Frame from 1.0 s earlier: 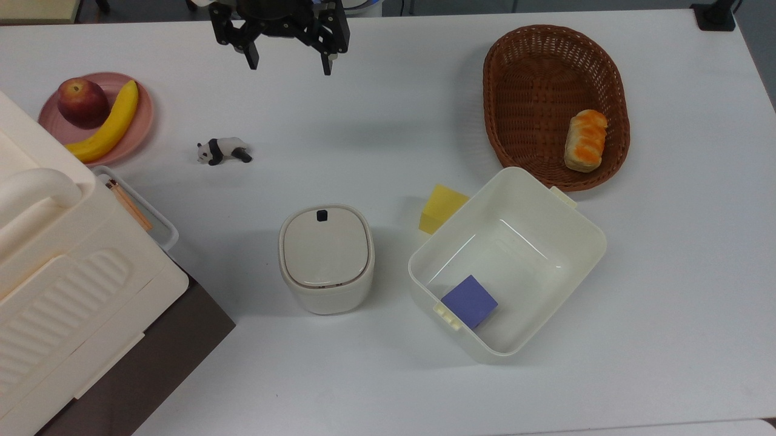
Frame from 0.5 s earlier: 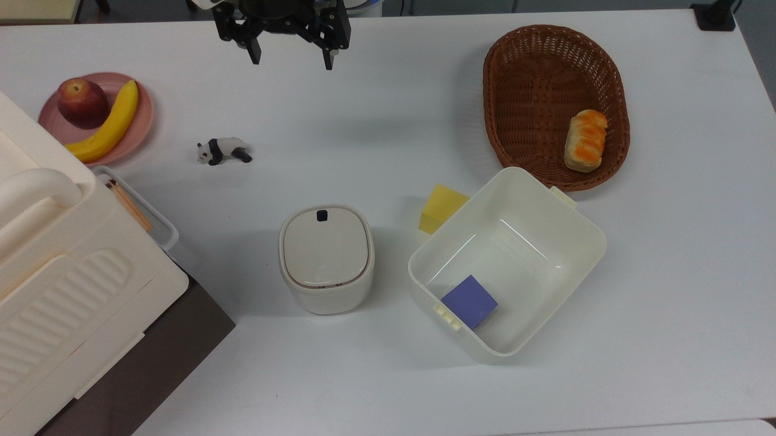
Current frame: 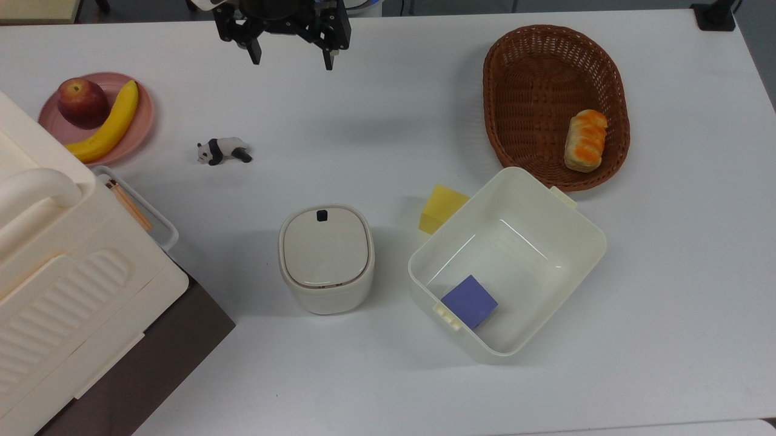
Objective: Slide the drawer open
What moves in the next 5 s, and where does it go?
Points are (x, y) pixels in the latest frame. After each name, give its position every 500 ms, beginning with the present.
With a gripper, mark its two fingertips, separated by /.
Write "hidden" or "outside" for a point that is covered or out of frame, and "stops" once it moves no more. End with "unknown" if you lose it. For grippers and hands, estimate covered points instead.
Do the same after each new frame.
wooden drawer with white handle: (97, 256) (97, 256) (97, 256) (97, 256) (97, 256) (97, 256) (97, 256) (114, 240) (152, 204) stops
gripper: (260, 61)/(326, 67) (262, 62)/(327, 68) (265, 64)/(325, 69) (235, 79)/(276, 76) (157, 157)/(200, 146) (120, 181)/(159, 165) (130, 209)/(165, 191) (149, 189)/(182, 171) (191, 151)/(219, 130) (209, 135)/(237, 113) (253, 91)/(297, 79)

